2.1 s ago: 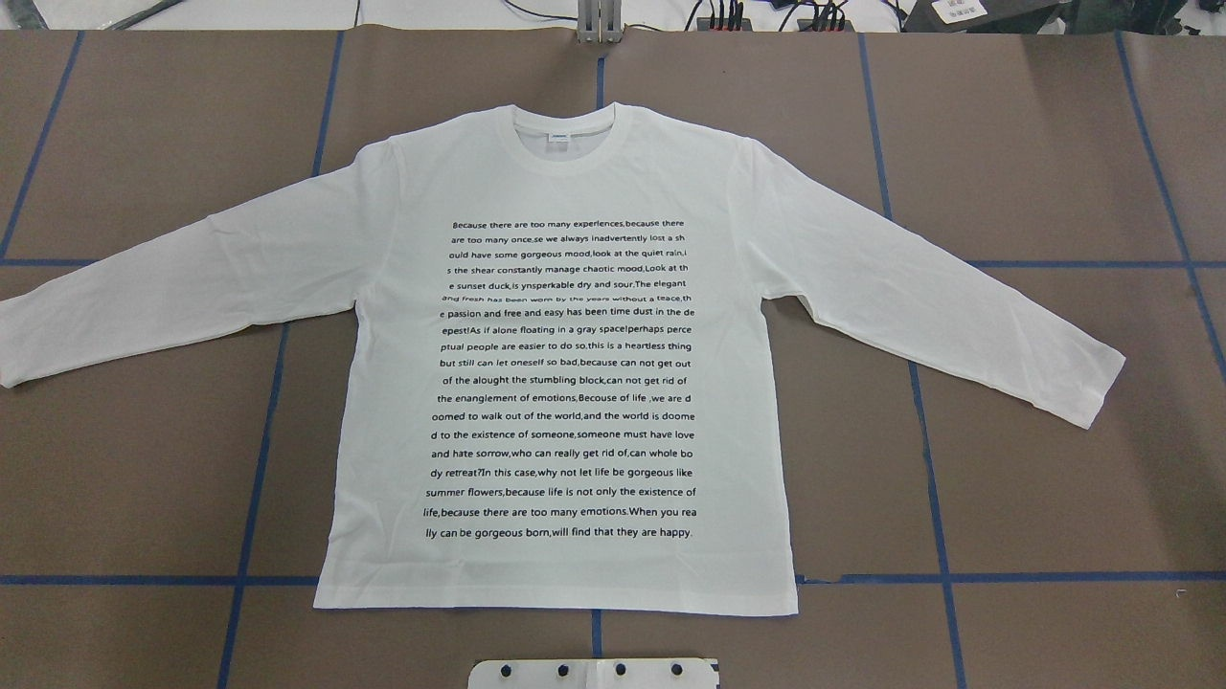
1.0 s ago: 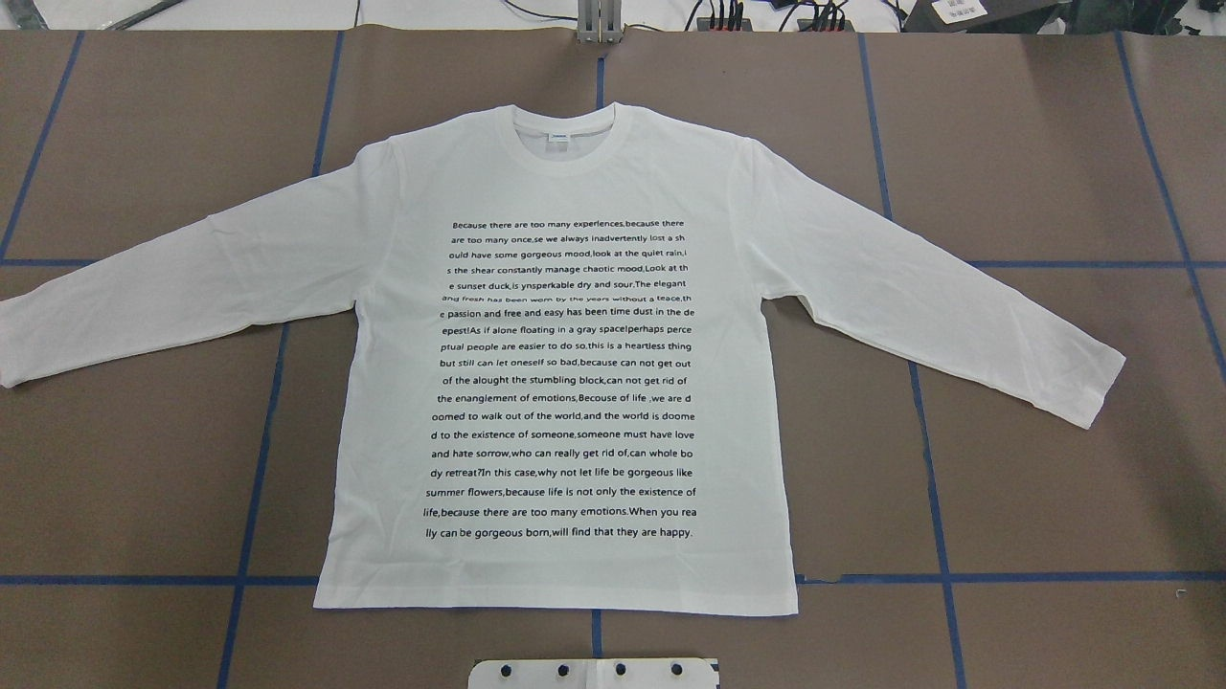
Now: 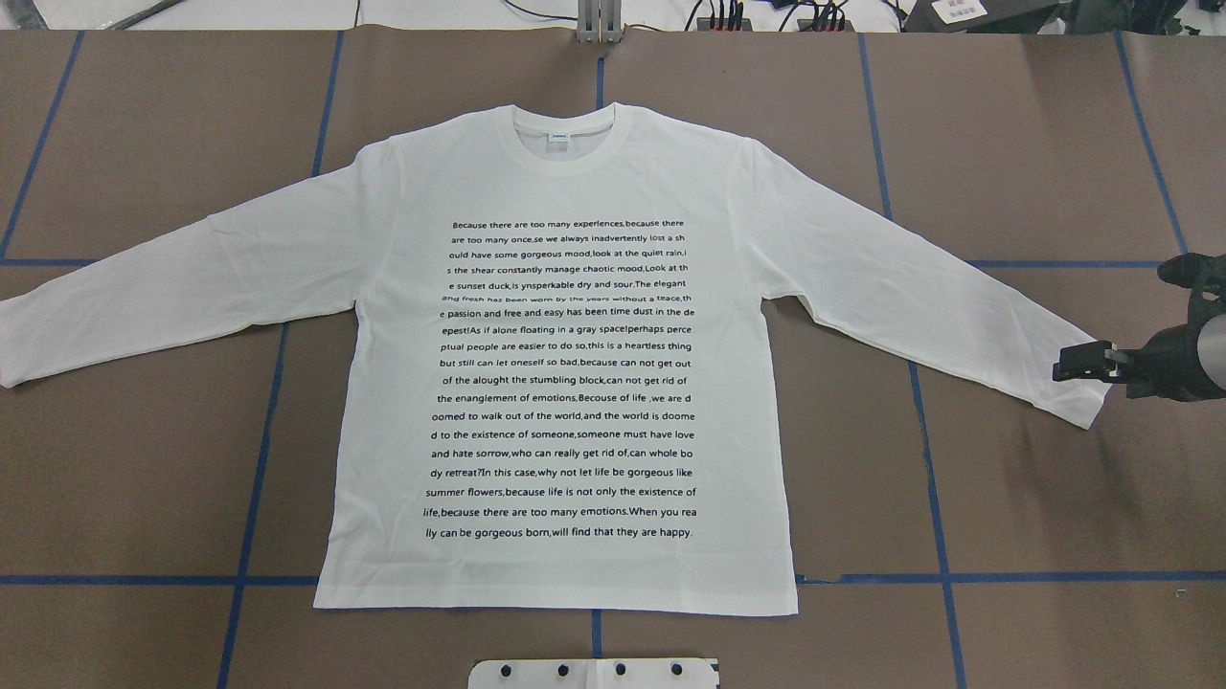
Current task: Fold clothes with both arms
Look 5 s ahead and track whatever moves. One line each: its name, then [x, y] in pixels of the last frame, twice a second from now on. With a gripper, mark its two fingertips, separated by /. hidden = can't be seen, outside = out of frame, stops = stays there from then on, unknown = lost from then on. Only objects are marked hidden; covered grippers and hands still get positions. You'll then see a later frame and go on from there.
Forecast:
white long-sleeve printed shirt: [552, 352] [552, 352] [552, 352] [552, 352] [552, 352] [551, 352] [545, 351] [533, 350] [524, 352] [517, 354] [513, 356]
robot's right gripper: [1057, 372]/[1127, 387] [1063, 387]/[1123, 402] [1062, 388]/[1113, 402] [1064, 392]/[1108, 404] [1069, 396]/[1100, 405] [1071, 389]/[1072, 390] [1001, 314]/[1002, 314] [841, 189]/[843, 190] [684, 114]/[685, 114] [547, 162]/[549, 162] [486, 211]/[487, 211]

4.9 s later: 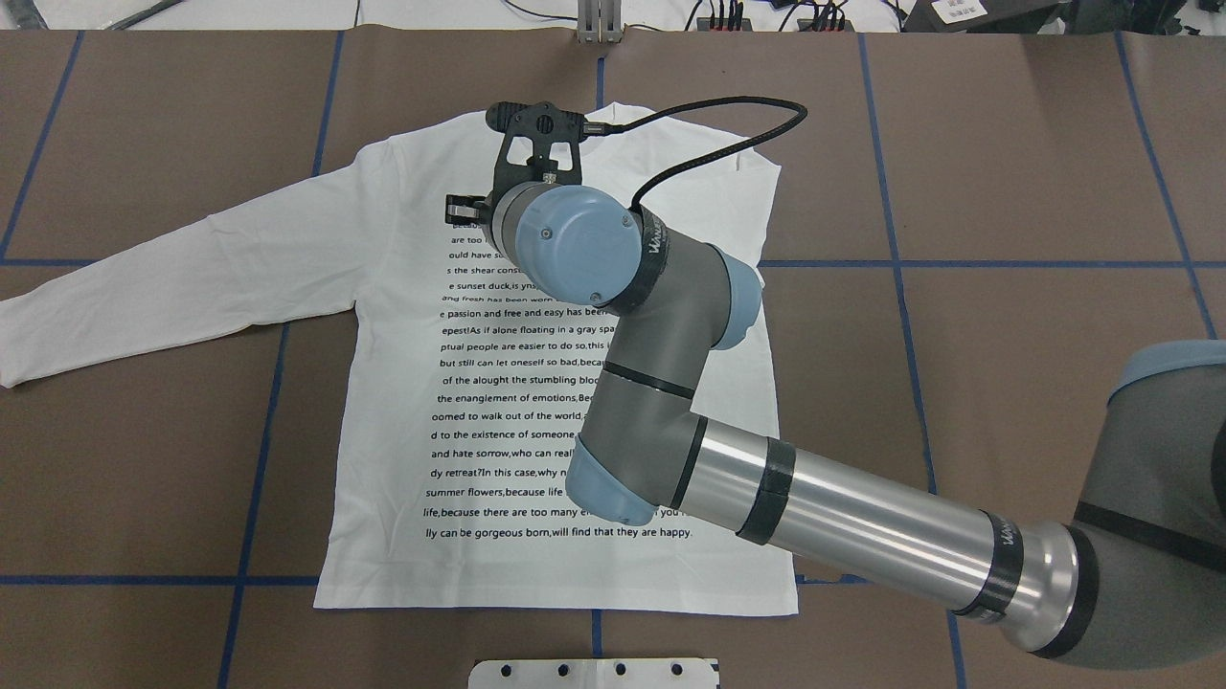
robot's right gripper: [495, 207]/[497, 207] [451, 229]/[452, 229] [426, 268]/[428, 268] [405, 294]/[430, 293] [396, 296]/[473, 294] [454, 281]/[528, 285] [433, 270]/[502, 282] [395, 268]/[464, 286] [354, 258]/[427, 279] [388, 200]/[465, 216] [533, 140]/[611, 148]

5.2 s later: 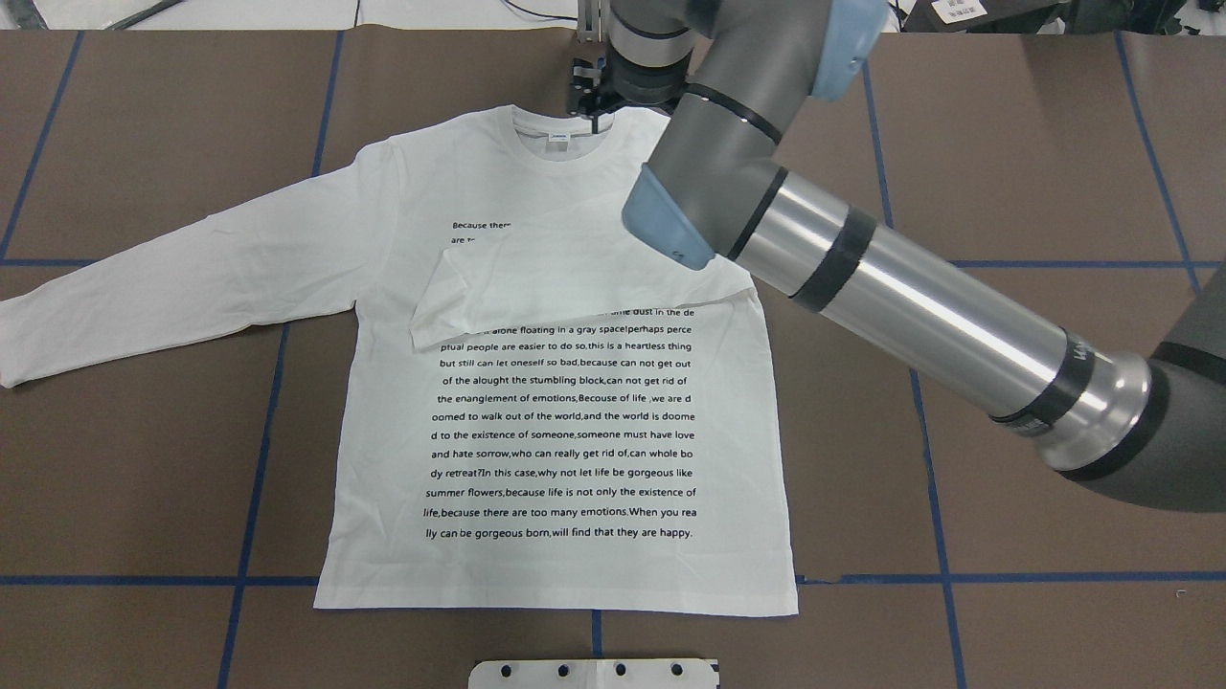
robot's left gripper: outside [43, 170]/[117, 196] [257, 272]/[334, 276] [368, 333]/[442, 323] [404, 321]/[474, 308] [407, 308]/[475, 296] [398, 290]/[465, 279] [355, 266]/[424, 258] [306, 229]/[378, 230] [237, 180]/[313, 197] [107, 152]/[173, 186]
robot's right gripper: [601, 129]/[678, 133] [798, 123]/[874, 115] [972, 143]/[1044, 128] [1033, 155]/[1103, 138] [1035, 157]/[1106, 139] [1034, 157]/[1106, 140] [1034, 156]/[1105, 139] [1033, 155]/[1104, 138] [1032, 154]/[1103, 137] [1035, 156]/[1107, 139] [1072, 190]/[1144, 174]

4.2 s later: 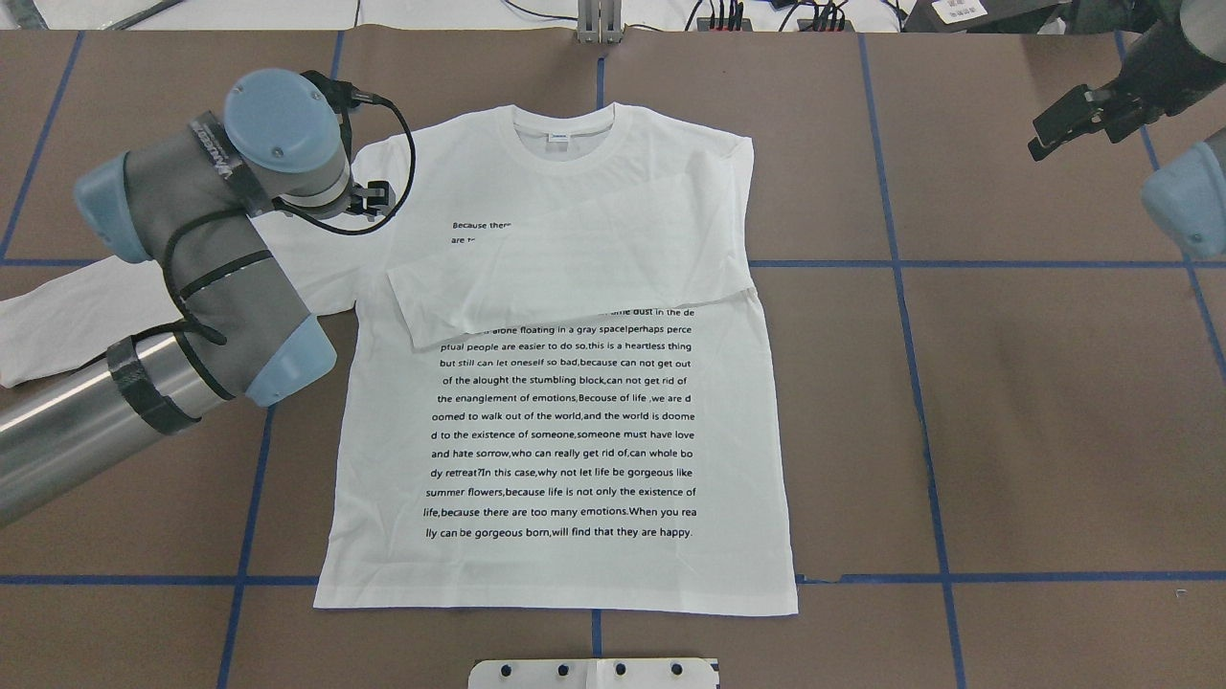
robot's left gripper: [291, 207]/[366, 213] [185, 160]/[258, 185] [53, 172]/[114, 207] outside/[31, 272] outside/[13, 308] outside/[46, 357] [7, 363]/[54, 371] [7, 366]/[47, 373] [26, 367]/[32, 368] [45, 350]/[47, 350] [150, 270]/[151, 270]
robot's right gripper: [1033, 154]/[1104, 137] [1040, 162]/[1112, 145] [1125, 208]/[1198, 191] outside outside stops

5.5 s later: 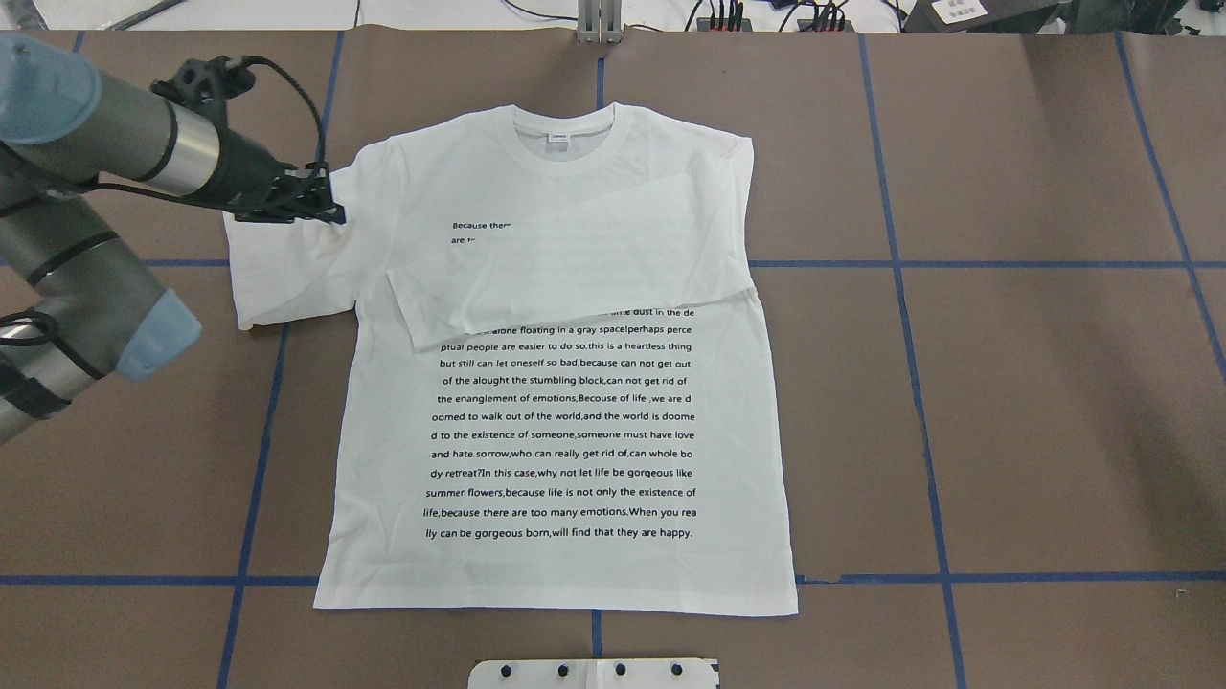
white long-sleeve printed shirt: [536, 360] [549, 363] [556, 365] stops
robot's left gripper: [335, 218]/[337, 218] [488, 205]/[490, 204] [571, 199]/[573, 198] [645, 259]/[647, 258] [650, 321]/[670, 316] [611, 326]/[683, 316] [531, 303]/[601, 304] [401, 244]/[469, 263] [323, 215]/[386, 244] stops
robot's right gripper: outside outside outside outside outside outside [1081, 200]/[1159, 193] [892, 214]/[970, 212] [749, 231]/[825, 232] [654, 230]/[723, 237] [628, 245]/[694, 252]

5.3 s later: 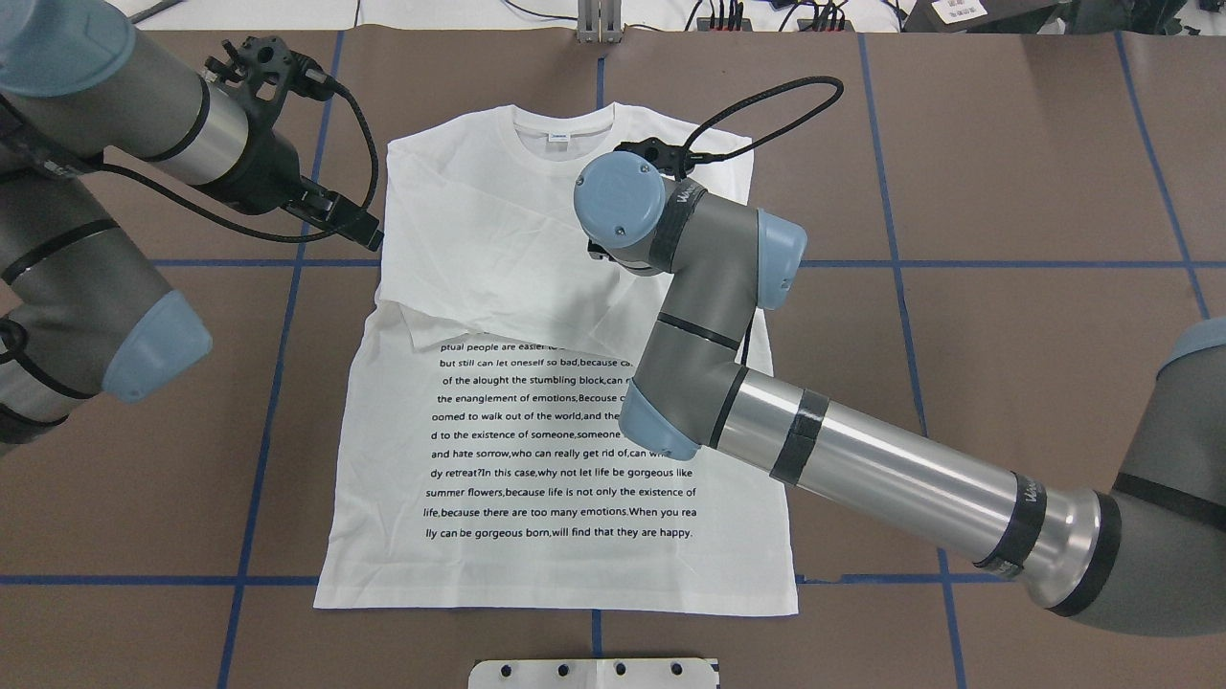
robot's left gripper: [315, 213]/[378, 242] [317, 215]/[379, 243] [318, 216]/[380, 244] [318, 216]/[381, 244] [316, 215]/[379, 244] [281, 239]/[345, 267] [243, 313]/[312, 334] [262, 424]/[334, 440] [292, 527]/[365, 533] [305, 578]/[374, 579] [303, 582]/[365, 582]
robot's right gripper: [625, 259]/[690, 266] [643, 272]/[707, 273] [690, 293]/[755, 280] [743, 296]/[808, 273] [719, 263]/[789, 245] [734, 291]/[810, 286] [732, 383]/[811, 388] [745, 484]/[827, 491] [746, 520]/[829, 528] stops

